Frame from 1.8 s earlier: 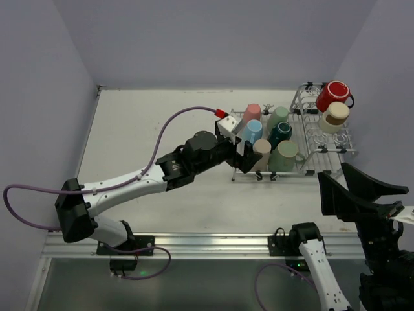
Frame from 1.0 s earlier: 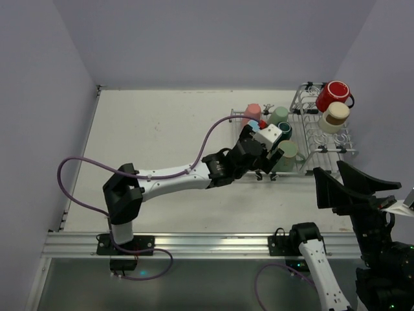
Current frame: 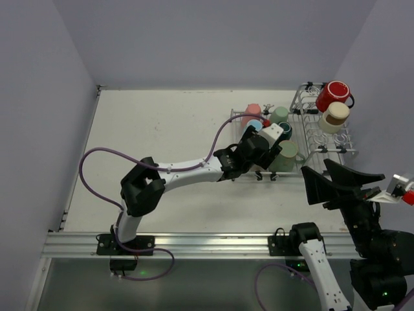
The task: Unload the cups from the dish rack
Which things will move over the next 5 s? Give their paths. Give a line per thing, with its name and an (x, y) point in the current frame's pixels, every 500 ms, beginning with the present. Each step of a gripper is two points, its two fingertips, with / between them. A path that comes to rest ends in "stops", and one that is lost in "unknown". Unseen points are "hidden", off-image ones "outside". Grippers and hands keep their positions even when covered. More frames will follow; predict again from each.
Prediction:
tall beige cup: (260, 155) hidden hidden (200, 142) (191, 144) (186, 132) (188, 118) (200, 113) (205, 115) stops
robot's left gripper: (252, 140)/(269, 153) (249, 144)/(262, 154) (209, 124)/(226, 130) (178, 135)/(188, 137) (168, 138)/(175, 140) (165, 140)/(175, 142) (133, 146)/(156, 146) (133, 154)/(158, 158) stops
robot's right gripper: (306, 163)/(327, 156) (299, 159)/(318, 153) (270, 148)/(279, 148) (225, 157)/(228, 158) (208, 153)/(212, 152) (196, 138)/(196, 138) (185, 116)/(186, 116) (194, 120)/(195, 119) (201, 120)/(201, 119) (199, 122)/(199, 122) (192, 122)/(202, 115)

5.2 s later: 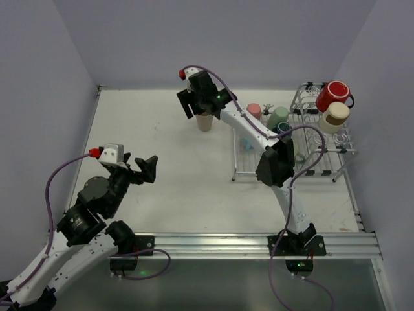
robot's left gripper: (131, 152)/(156, 156) (130, 152)/(156, 156) (131, 152)/(156, 157) (134, 151)/(159, 156) (135, 151)/(160, 156) (155, 151)/(177, 158) (184, 149)/(200, 154) (179, 150)/(195, 157) (162, 147)/(180, 156) stops
robot's right gripper: (188, 112)/(203, 104) (223, 104)/(248, 102) (247, 120)/(270, 124) (244, 122)/(263, 127) (244, 124)/(260, 128) (250, 115)/(267, 119) (254, 105)/(260, 107) (243, 135)/(263, 143) (246, 139)/(266, 147) (246, 138)/(266, 146) (248, 143)/(266, 148)

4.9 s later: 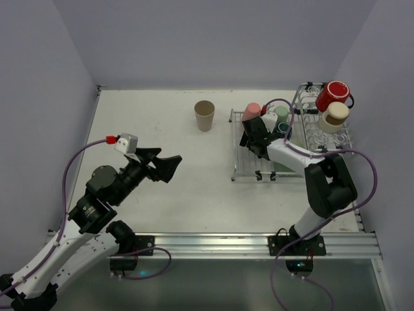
light blue mug: (255, 138) (251, 134) (249, 132) (250, 128) (240, 136) (234, 141) (226, 141) (205, 133) (166, 122) (138, 126) (132, 125)
robot's left gripper: (161, 148)/(181, 156) (166, 148)/(186, 155) (180, 143)/(198, 149) (206, 132)/(222, 138) (225, 125)/(237, 132) (237, 134)/(240, 137) (230, 139)/(231, 140) (209, 129)/(211, 130) (169, 113)/(171, 113) (140, 120)/(141, 120) (134, 119)/(136, 119)
robot's right gripper: (248, 141)/(265, 147) (246, 139)/(265, 143) (244, 141)/(263, 143) (246, 137)/(263, 138) (237, 148)/(253, 144) (231, 152)/(245, 147) (226, 157)/(238, 148) (223, 154)/(236, 147) (225, 156)/(238, 149) (222, 161)/(236, 153) (218, 162)/(234, 156)

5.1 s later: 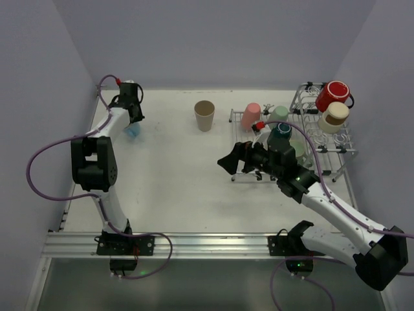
pink cup: (251, 117) (251, 117) (251, 117) (251, 117) (251, 117) (250, 114) (248, 112) (240, 118) (215, 141) (198, 146) (185, 136)
robot's left gripper: (133, 119)/(136, 119) (128, 120)/(142, 117) (128, 105)/(147, 100) (154, 131)/(172, 136) (157, 147)/(174, 155) (158, 147)/(175, 155) (156, 147)/(173, 154) (174, 145)/(183, 150) (192, 151)/(198, 155) (198, 150)/(200, 151) (186, 131)/(187, 131)
robot's right gripper: (218, 161)/(235, 156) (223, 152)/(243, 148) (227, 130)/(249, 129) (239, 109)/(260, 110) (244, 105)/(264, 108) (242, 112)/(262, 114) (245, 112)/(261, 114) (234, 110)/(251, 113) (208, 133)/(216, 136) (196, 139)/(202, 143) (194, 144)/(203, 150)

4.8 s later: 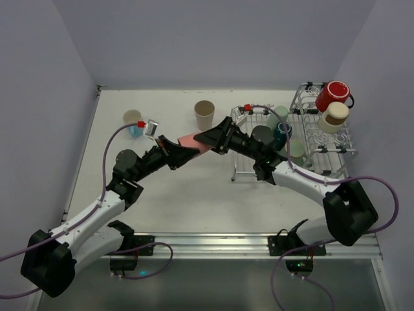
pink cup: (195, 144) (171, 124) (163, 119) (165, 122) (167, 126) stops
robot's left gripper: (197, 148)/(198, 148) (175, 113)/(177, 113) (167, 127)/(168, 127) (170, 131)/(171, 131) (165, 128)/(175, 129) (157, 111)/(177, 112) (167, 133)/(187, 142) (160, 153)/(178, 167) (163, 157)/(181, 173) stops
robot's right gripper: (194, 137)/(199, 142) (200, 153)/(211, 158) (207, 160)/(223, 159) (211, 163)/(228, 160) (213, 163)/(231, 160) (221, 159)/(239, 155) (268, 126)/(294, 127) (327, 103)/(355, 117) (326, 103)/(352, 116) (320, 106)/(344, 117) (323, 108)/(342, 118)

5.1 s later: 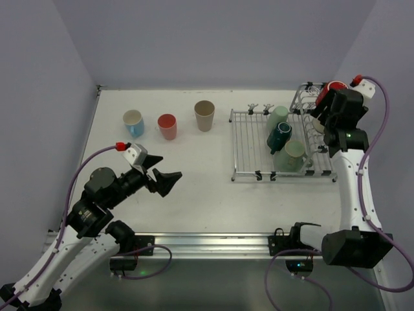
cream cup with brown band: (326, 120) (303, 121) (266, 131) (232, 141) (195, 137) (166, 140) hidden (119, 155) (119, 155) hidden (119, 155)
robot's left gripper: (163, 157)/(181, 173) (169, 157)/(186, 171) (195, 152)/(204, 161) (211, 153)/(215, 157) (197, 143)/(198, 143) (153, 155)/(154, 155) (136, 150)/(137, 149) (125, 154)/(128, 153) (114, 149)/(132, 143) (138, 122)/(158, 122) (163, 150)/(178, 161)
robot's right gripper: (322, 109)/(341, 119) (302, 111)/(319, 121) (234, 135)/(242, 138) (214, 143)/(218, 146) (210, 153)/(215, 157) (218, 163)/(228, 164) (221, 169)/(234, 167) (223, 169)/(236, 166) (224, 169)/(237, 165) (229, 157)/(242, 151) (292, 96)/(319, 106)

